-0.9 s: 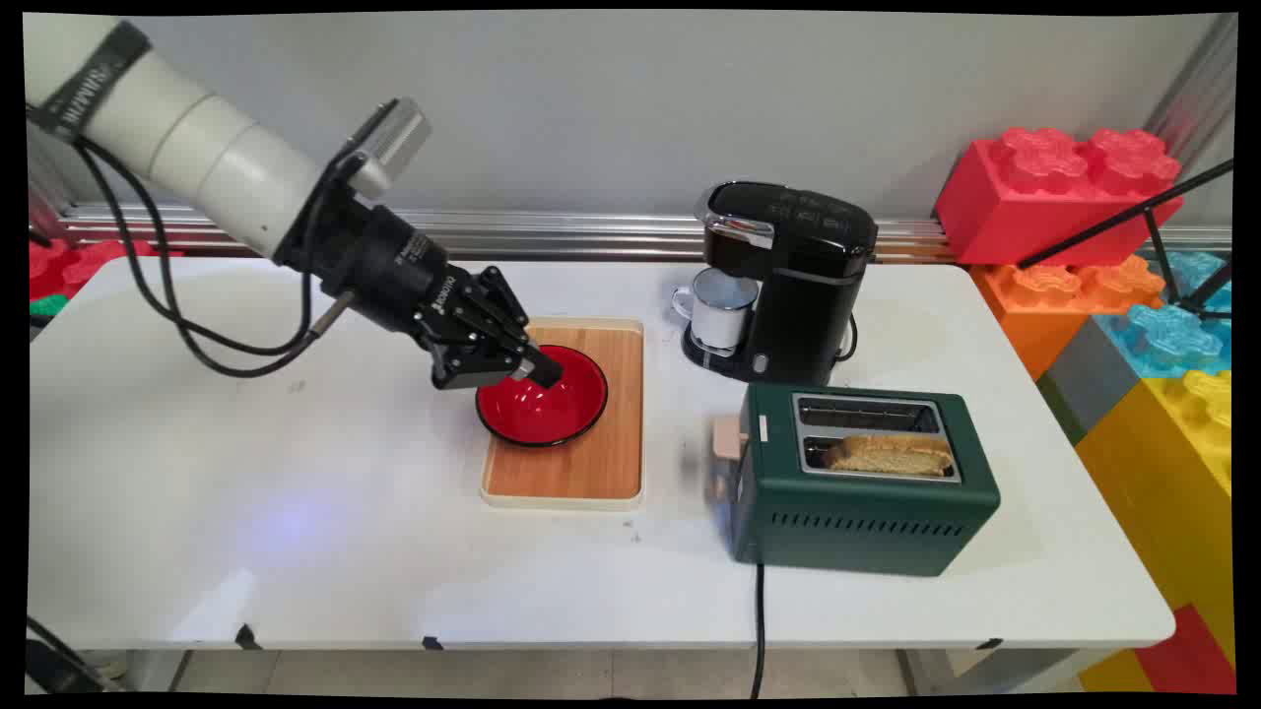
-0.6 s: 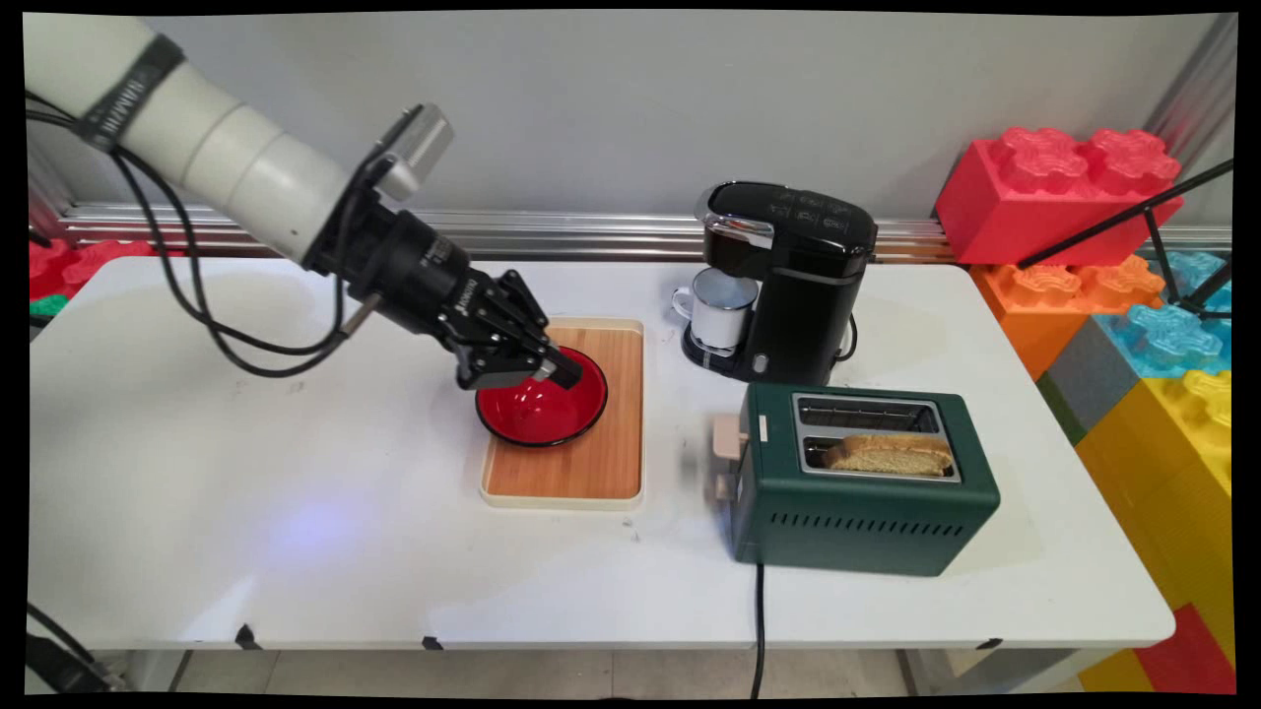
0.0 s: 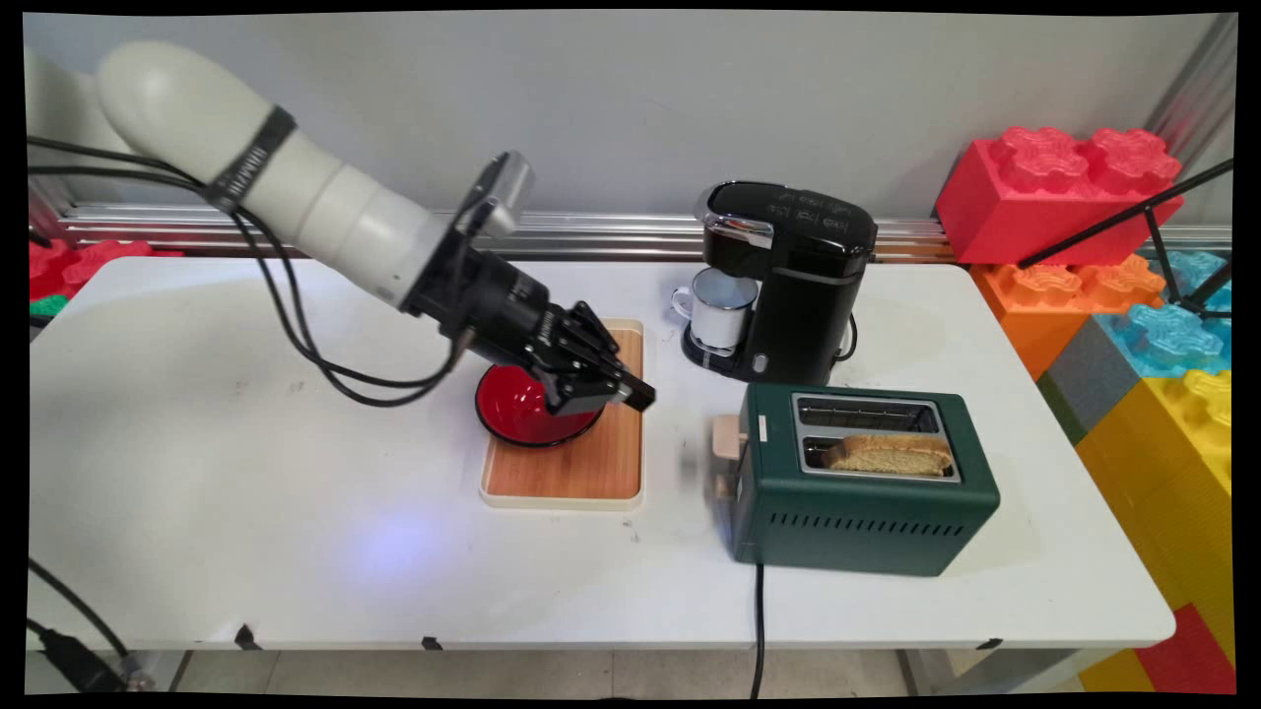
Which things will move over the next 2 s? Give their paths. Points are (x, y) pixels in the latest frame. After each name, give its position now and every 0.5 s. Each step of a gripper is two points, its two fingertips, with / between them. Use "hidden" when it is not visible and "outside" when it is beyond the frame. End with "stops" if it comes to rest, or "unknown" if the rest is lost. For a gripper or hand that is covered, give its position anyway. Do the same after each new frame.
beige toaster lever: (727, 435) (727, 436) (727, 439) (725, 450) (723, 461)
black robot gripper: (644, 406)/(652, 394) (695, 416)/(703, 404) (717, 427)/(725, 416) (718, 441)/(726, 429) (719, 455)/(727, 443)

